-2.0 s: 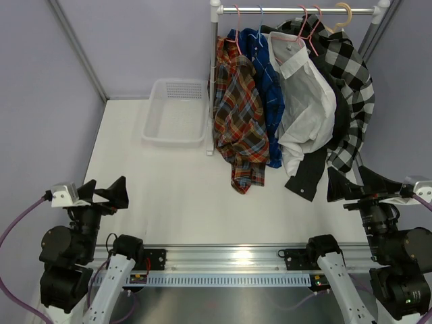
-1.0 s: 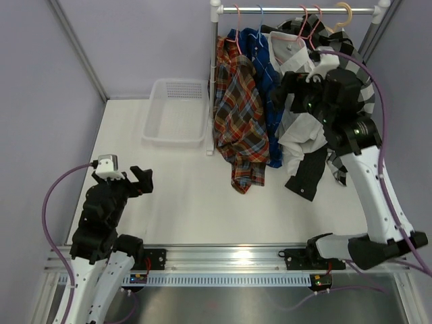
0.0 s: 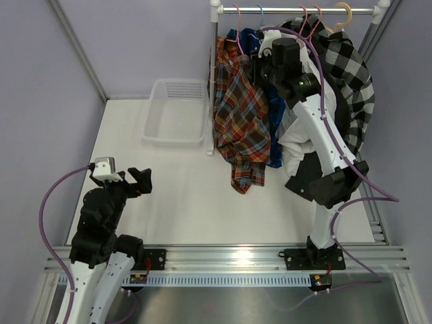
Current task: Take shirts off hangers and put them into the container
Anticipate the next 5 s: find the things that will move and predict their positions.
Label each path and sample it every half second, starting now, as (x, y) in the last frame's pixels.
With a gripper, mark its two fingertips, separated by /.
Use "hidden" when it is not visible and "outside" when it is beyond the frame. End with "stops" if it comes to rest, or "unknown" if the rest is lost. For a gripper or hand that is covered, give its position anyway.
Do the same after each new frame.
red plaid shirt: (241, 114) (245, 112) (260, 110) (268, 116) (275, 130) (265, 149) (254, 167) (242, 183) (230, 200) (223, 199) (222, 198)
pink hanger: (239, 51) (252, 48) (281, 43) (283, 53) (289, 73) (274, 98) (255, 120) (227, 137) (199, 155) (191, 152) (189, 151)
light blue hanger: (259, 46) (261, 45) (290, 43) stops
robot's left gripper: (125, 171)/(149, 169) (125, 172)/(149, 169) (125, 172)/(149, 169) (125, 172)/(149, 169) (126, 172)/(150, 169) (126, 172)/(151, 170) (121, 164)/(146, 162) (149, 142)/(172, 143) (182, 135)/(203, 137) (190, 133)/(195, 133) (186, 135)/(187, 135)
robot's right gripper: (247, 75)/(253, 73) (260, 70)/(260, 70) (290, 65)/(290, 65) (294, 83)/(294, 83) (315, 99)/(315, 99) (323, 121)/(323, 121) (281, 141)/(281, 141) (238, 162)/(238, 162) (220, 165)/(220, 165) (216, 162)/(216, 162) (213, 164)/(217, 158)

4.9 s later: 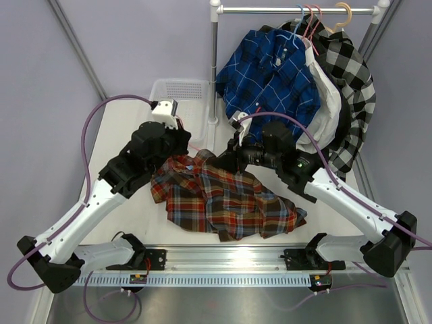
red plaid shirt: (223, 198) (218, 197) (215, 195) (214, 194) (210, 191) (209, 190) (208, 192) (207, 192) (206, 196) stops
pink hanger: (190, 151) (183, 152) (181, 151) (180, 150) (177, 149) (173, 151) (175, 157) (181, 159) (193, 157) (194, 161) (195, 163)
robot's left gripper: (189, 133)/(189, 133) (177, 136)/(177, 136) (172, 135)/(173, 135) (170, 134)/(171, 134) (165, 132)/(165, 132) (155, 132)/(155, 132) (159, 144)/(159, 144) (163, 145)/(163, 145) (179, 135)/(180, 135) (181, 140)/(182, 140) (184, 142)/(185, 142)
robot's right gripper: (213, 163)/(216, 159) (212, 151)/(225, 142) (187, 162)/(201, 161) (182, 157)/(190, 158) (206, 157)/(206, 157) (243, 165)/(243, 165) (251, 167)/(251, 167) (242, 172)/(242, 172) (235, 186)/(244, 184) (259, 169)/(275, 162) (227, 176)/(238, 165)

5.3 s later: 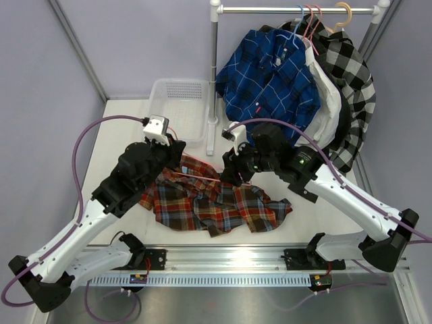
pink hanger: (196, 164) (195, 165) (209, 158) (243, 142) (266, 93) (254, 51) (240, 50) (230, 58) stops
robot's left gripper: (184, 142)/(185, 142) (184, 143)/(185, 143) (169, 140)/(194, 147) (152, 145)/(179, 151) (145, 148)/(172, 151) (146, 149)/(173, 152) (146, 149)/(173, 152) (147, 149)/(174, 152) (160, 156)/(184, 159) (185, 178)/(208, 178) (189, 189)/(209, 186)
robot's right gripper: (221, 179)/(227, 170) (220, 177)/(220, 177) (236, 174)/(236, 174) (266, 173)/(266, 172) (284, 115)/(284, 115) (259, 71)/(259, 71) (244, 74)/(244, 74) (236, 87)/(240, 86) (250, 96)/(277, 90) (280, 143)/(306, 138) (277, 162)/(301, 157)

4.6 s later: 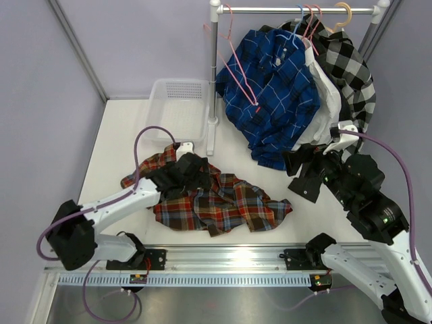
red plaid shirt: (205, 194) (206, 193) (201, 193) (173, 135) (164, 96) (163, 86) (167, 110) (170, 126) stops
robot's left gripper: (185, 181)/(208, 179) (192, 188)/(205, 186) (192, 188)/(192, 188) (155, 107)/(155, 107) (141, 34)/(141, 34) (144, 27)/(144, 27) (174, 81)/(175, 81) (186, 108)/(187, 108) (176, 112)/(196, 115) (140, 97)/(166, 90) (138, 170)/(159, 161)
robot's right gripper: (282, 150)/(308, 146) (276, 163)/(300, 157) (276, 164)/(300, 158) (274, 164)/(298, 158) (268, 166)/(291, 159) (263, 170)/(285, 163) (263, 171)/(284, 164) stops

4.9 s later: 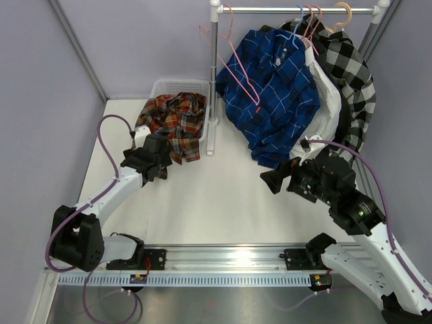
red plaid shirt: (169, 130) (171, 126) (172, 123) (175, 122) stops
robot's left gripper: (139, 167)/(161, 159) (143, 174)/(148, 172) (131, 132)/(131, 132) (159, 80)/(159, 80) (184, 106)/(184, 106) (183, 129)/(183, 129) (172, 128)/(188, 122) (159, 121)/(180, 114) (159, 170)/(178, 164) (167, 165)/(184, 159) (168, 164)/(184, 159)

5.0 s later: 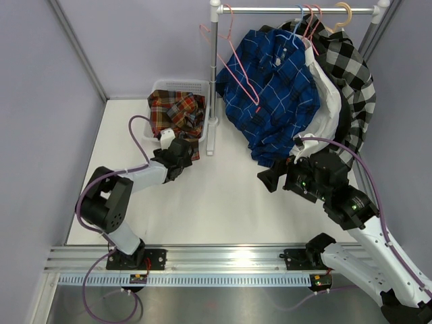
robot's left gripper: (168, 165)/(184, 159) (171, 164)/(180, 160) (173, 161)/(177, 159) (174, 158)/(174, 158) (170, 152)/(170, 152) (163, 108)/(163, 108) (173, 110)/(173, 110) (176, 119)/(178, 118) (155, 89)/(178, 85) (134, 111)/(162, 109) (132, 143)/(158, 143)
robot's right gripper: (259, 174)/(279, 166) (259, 174)/(279, 166) (259, 174)/(279, 166) (260, 174)/(280, 166) (260, 174)/(280, 166) (260, 174)/(280, 166) (259, 174)/(279, 166) (260, 174)/(280, 166) (265, 166)/(286, 158) (284, 98)/(314, 97) (289, 85)/(315, 85)

